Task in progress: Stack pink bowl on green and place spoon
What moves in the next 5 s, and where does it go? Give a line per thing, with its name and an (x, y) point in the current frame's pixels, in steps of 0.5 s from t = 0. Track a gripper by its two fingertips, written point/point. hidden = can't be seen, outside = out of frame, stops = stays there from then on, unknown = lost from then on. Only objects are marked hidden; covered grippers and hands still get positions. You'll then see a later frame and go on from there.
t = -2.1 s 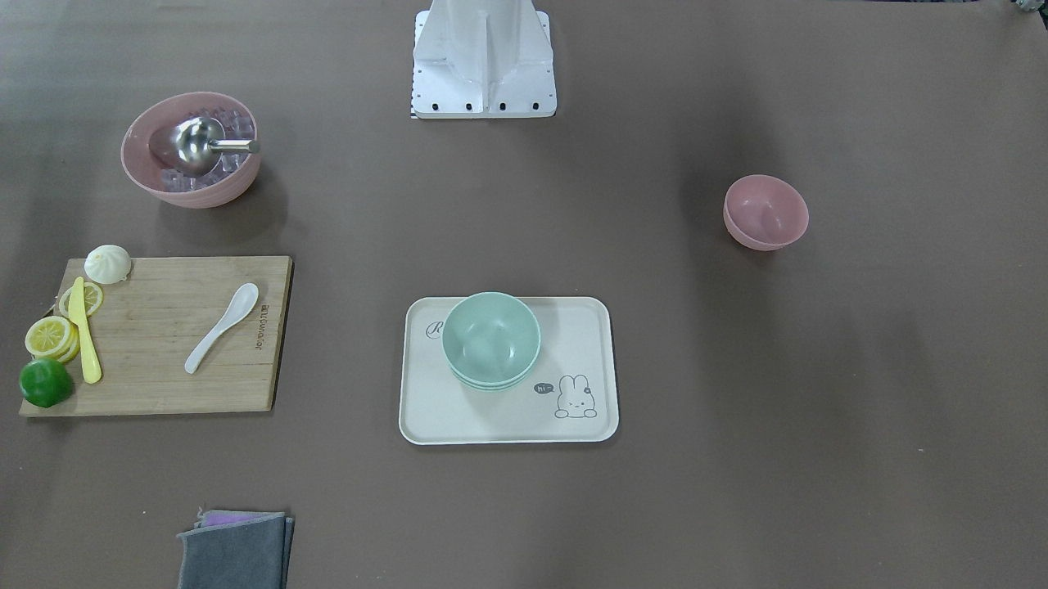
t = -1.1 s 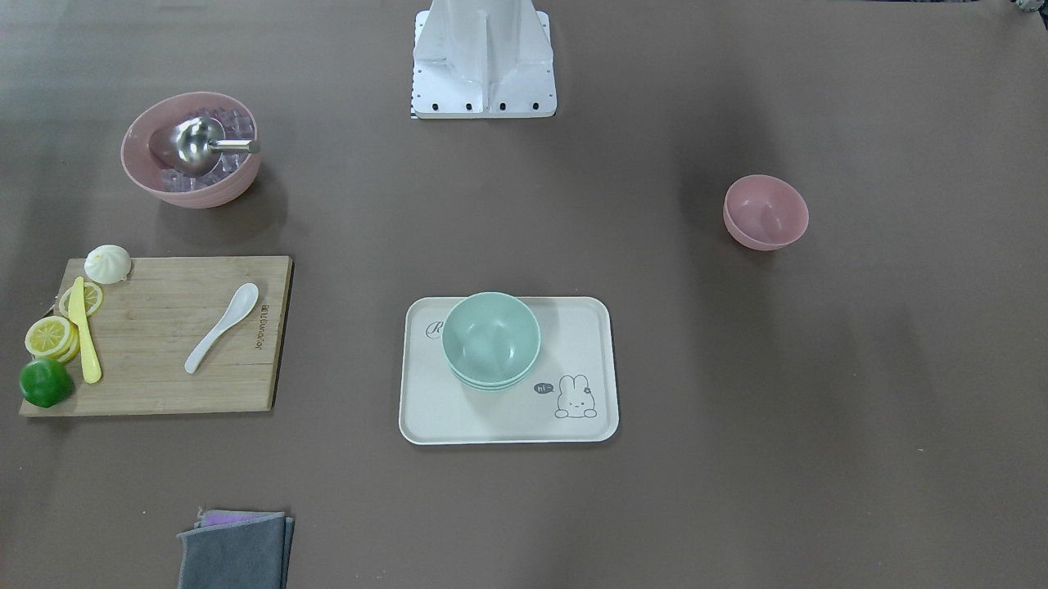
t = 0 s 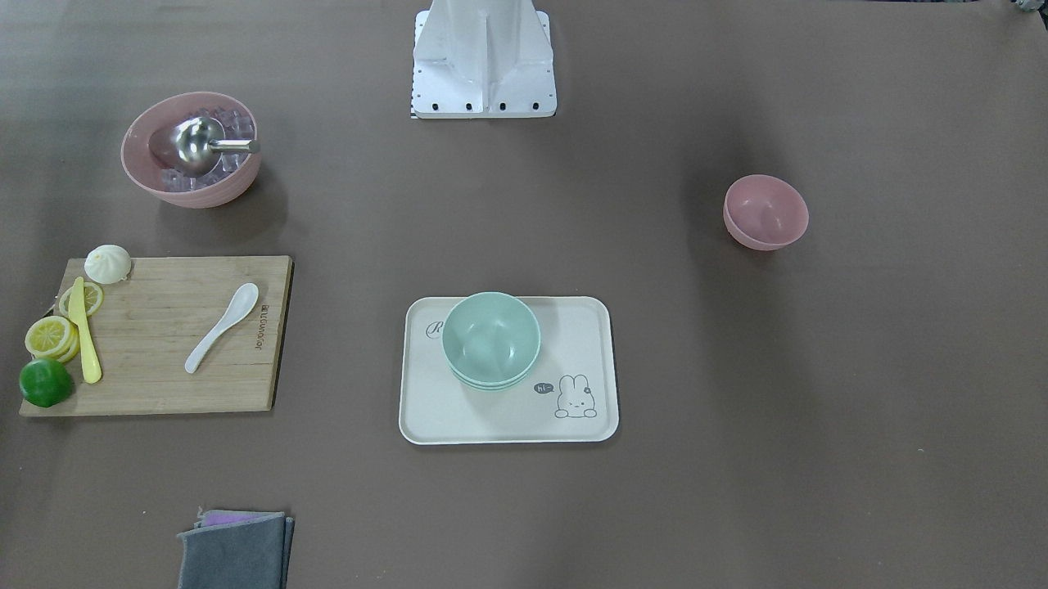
small pink bowl: (765, 213) (765, 213) (765, 213) (765, 213) (752, 219) (732, 230) (706, 244) (598, 286) (529, 320) (495, 334) (490, 332)
robot's left gripper: outside (1023, 219)/(967, 190) (897, 240)/(845, 220) (828, 243)/(779, 227) (794, 242)/(779, 236) (778, 238)/(776, 238) (726, 273)/(723, 272) (644, 302)/(642, 301) (562, 342)/(559, 342) (537, 340)/(535, 340) (530, 336)/(527, 336)
robot's right gripper: outside outside (36, 234)/outside (64, 243)/outside (65, 244)/outside (63, 245)/outside (62, 247)/outside (62, 249)/outside (64, 250)/outside (67, 257)/outside (69, 260)/outside

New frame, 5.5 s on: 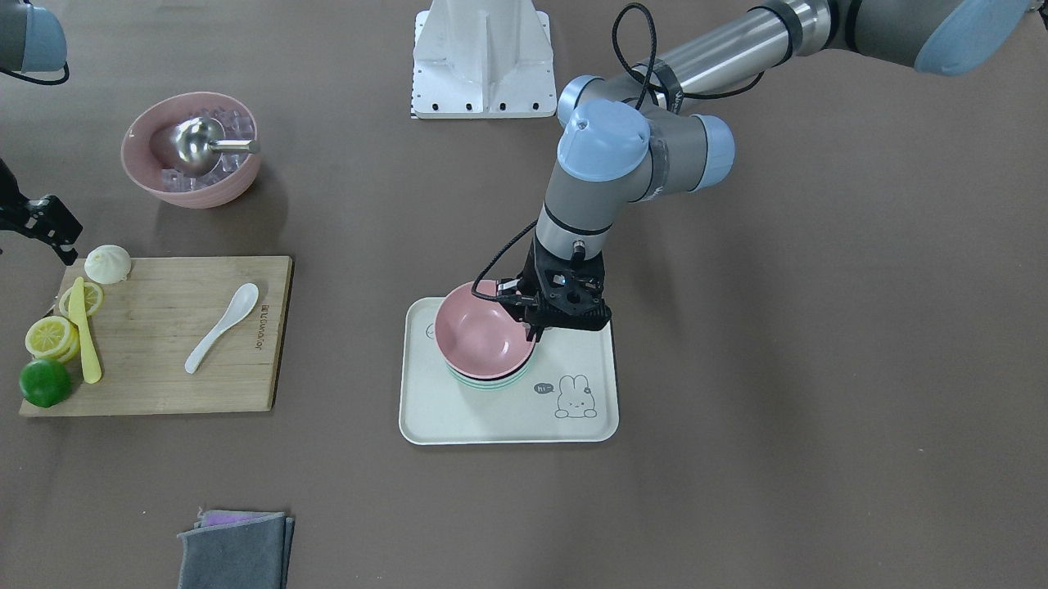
white spoon: (224, 324) (224, 324) (224, 324) (224, 324) (224, 324) (224, 324) (224, 324) (222, 325) (229, 327) (254, 331) (312, 336)
robot's left gripper: (531, 340)/(528, 340) (535, 346)/(532, 345) (542, 351)/(517, 348) (553, 345)/(489, 335) (678, 325)/(613, 307) (946, 318)/(880, 285) outside/(1018, 280) outside/(1024, 279) outside/(1023, 279) outside/(1035, 279) outside
robot's right gripper: (70, 262)/(0, 259) (71, 263)/(1, 260) (71, 263)/(1, 260) (77, 268)/(7, 265) (146, 292)/(79, 291) (221, 338)/(160, 331) (228, 361)/(172, 347) (218, 363)/(195, 355) (215, 360)/(204, 357) (247, 368)/(236, 364) (301, 371)/(290, 366)

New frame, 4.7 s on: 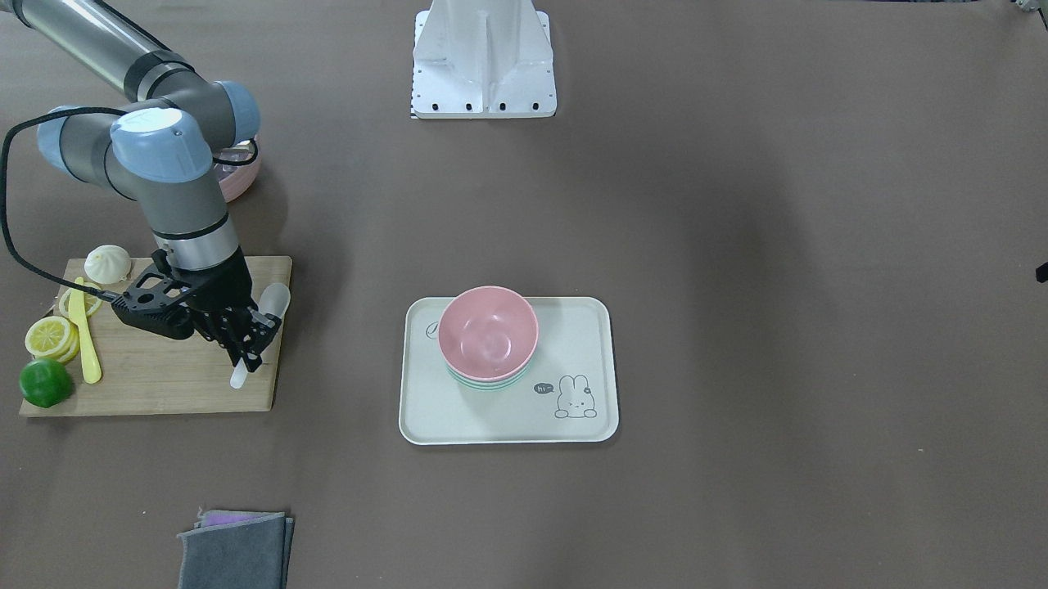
white spoon: (262, 332) (335, 338) (407, 344) (473, 347) stops
robot's right gripper: (263, 371)/(253, 367) (314, 370)/(303, 365) (372, 379)/(361, 374) (457, 388)/(447, 381) (471, 375)/(461, 369) (470, 384)/(444, 369) (452, 413)/(395, 381) (343, 417)/(276, 394) (181, 395)/(103, 386) outside outside

